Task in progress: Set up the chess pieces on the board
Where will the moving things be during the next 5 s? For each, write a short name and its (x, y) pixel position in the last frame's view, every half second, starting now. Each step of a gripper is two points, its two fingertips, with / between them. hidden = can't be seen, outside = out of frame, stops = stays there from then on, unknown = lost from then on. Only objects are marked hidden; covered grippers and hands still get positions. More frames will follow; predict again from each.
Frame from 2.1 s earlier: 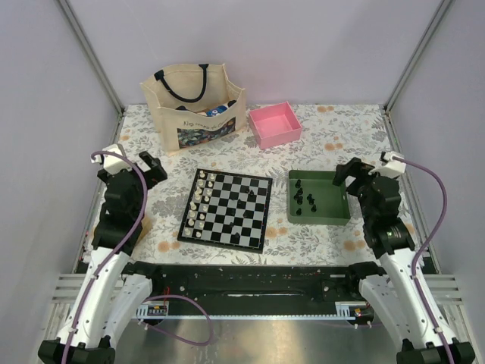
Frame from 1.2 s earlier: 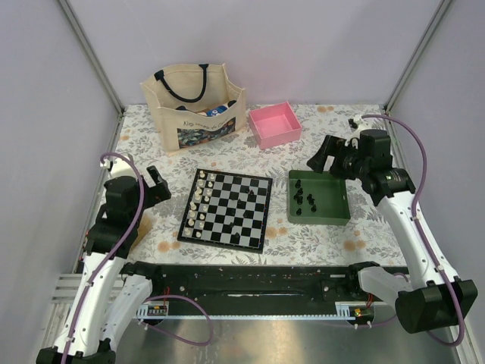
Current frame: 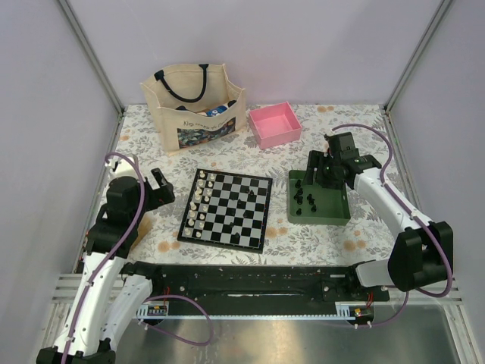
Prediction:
robot's right gripper: (304, 182)/(322, 185) (287, 179)/(306, 179) (254, 189)/(267, 186) (246, 184)/(256, 180) (244, 186)/(251, 183) (244, 186)/(249, 183) (244, 186)/(249, 184) (245, 187)/(249, 185) (248, 189)/(250, 188) (250, 184)/(252, 184) (253, 181)/(254, 181)

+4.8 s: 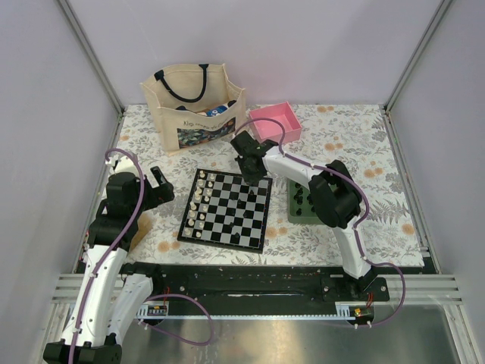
robot's right gripper: (250, 182)/(252, 182) (254, 180)/(256, 180) (253, 183)/(260, 181) (250, 173)/(263, 169) (247, 185)/(260, 182) (248, 193)/(257, 191) (248, 189)/(252, 188) (249, 190)/(254, 189) (253, 189)/(254, 188) (251, 189)/(255, 188) (251, 187)/(259, 185)

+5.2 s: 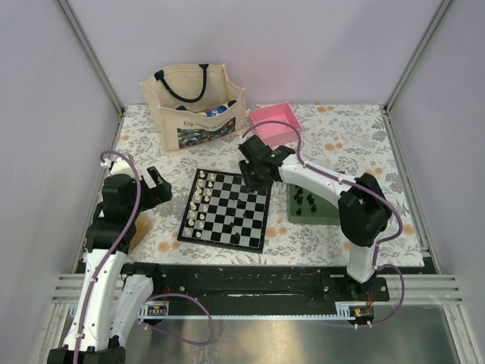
black chess pawn: (239, 202) (239, 202) (239, 202) (241, 201) (247, 200) (252, 198) (252, 198) (252, 198) hidden hidden hidden
robot's right gripper: (248, 191)/(256, 189) (238, 199)/(246, 196) (237, 199)/(243, 197) (240, 199)/(242, 198) (249, 197)/(250, 197) (250, 196)/(253, 195) (249, 197)/(255, 195) (244, 200)/(253, 197) (239, 213)/(248, 210) (243, 212)/(247, 211) (244, 214)/(248, 212)

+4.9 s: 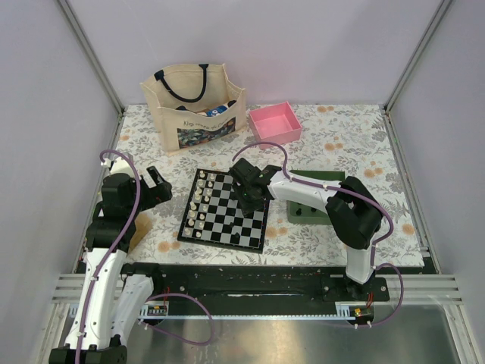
black chess pawn: (246, 214) (246, 214) (246, 214) (246, 212) (251, 205) stops
robot's right gripper: (243, 213)/(248, 211) (244, 214)/(249, 212) (243, 212)/(249, 210) (246, 210)/(247, 209) (251, 204)/(252, 203) (249, 204)/(253, 202) (240, 202)/(251, 199) (226, 194)/(236, 191) (229, 196)/(236, 194) (231, 196)/(235, 194) (233, 195)/(235, 195)

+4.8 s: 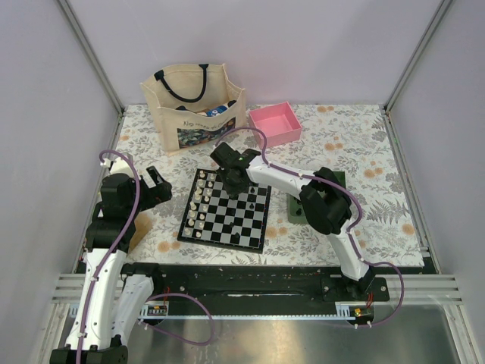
black chess pawn: (233, 196) (245, 205) (248, 209) (249, 212) (249, 213) (249, 213) (249, 213) (249, 213) (249, 213) hidden hidden
black chess pawn: (233, 212) (233, 212) (233, 212) (233, 212) (233, 212) (233, 212) (233, 212) (233, 212) (234, 212) (245, 217) (246, 219)
robot's right gripper: (232, 195)/(234, 194) (245, 203)/(246, 202) (248, 208)/(249, 207) (248, 210)/(250, 210) (246, 211)/(252, 209) (233, 201)/(242, 198) (230, 210)/(239, 207) (231, 211)/(236, 209) (233, 210)/(235, 209) (243, 214)/(245, 214) (245, 218)/(247, 217)

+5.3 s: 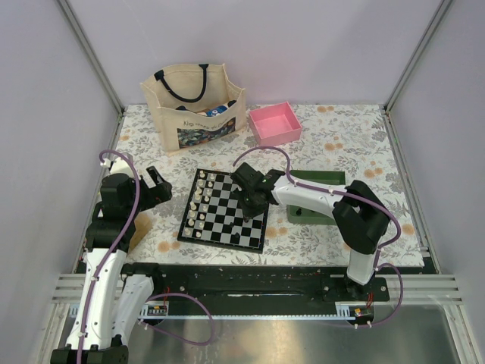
black chess pawn: (231, 224) (231, 224) (231, 224) (231, 224) (231, 224) (231, 224) (231, 224) (232, 224) (237, 226) (243, 227) (244, 229)
robot's right gripper: (246, 218)/(247, 218) (245, 220)/(249, 219) (238, 216)/(244, 213) (226, 226)/(234, 222) (227, 225)/(234, 221) (229, 225)/(234, 223) (228, 222)/(233, 220) (230, 221)/(232, 220) (237, 222)/(238, 221) (243, 226)/(244, 225) (243, 227)/(245, 226)

